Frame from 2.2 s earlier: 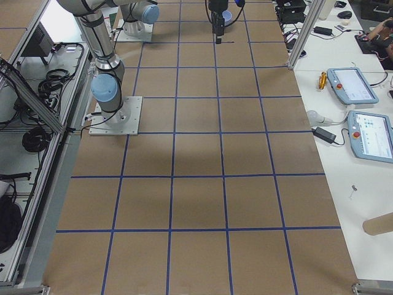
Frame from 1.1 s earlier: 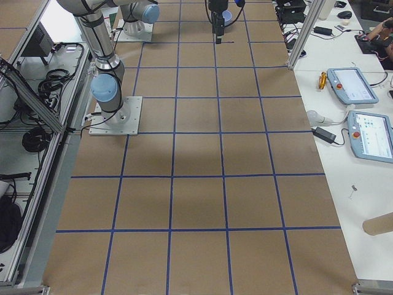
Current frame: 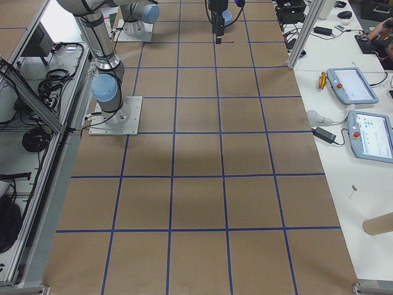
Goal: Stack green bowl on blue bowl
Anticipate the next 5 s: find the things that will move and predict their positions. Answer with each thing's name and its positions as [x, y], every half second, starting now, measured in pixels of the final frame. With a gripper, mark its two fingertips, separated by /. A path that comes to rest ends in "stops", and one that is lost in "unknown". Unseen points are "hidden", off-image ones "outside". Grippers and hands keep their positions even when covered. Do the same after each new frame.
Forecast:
robot's left gripper: outside outside outside outside outside outside outside outside [207, 5]/[206, 5] [210, 9]/[209, 9] [210, 11]/[209, 11]

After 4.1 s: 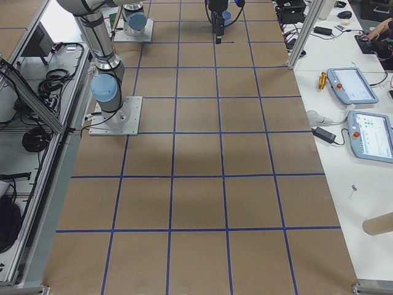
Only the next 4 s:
robot's left gripper: [207, 7]/[207, 7] [210, 9]/[209, 9] [210, 11]/[209, 11] [215, 9]/[206, 10] outside/[207, 1] outside outside outside outside

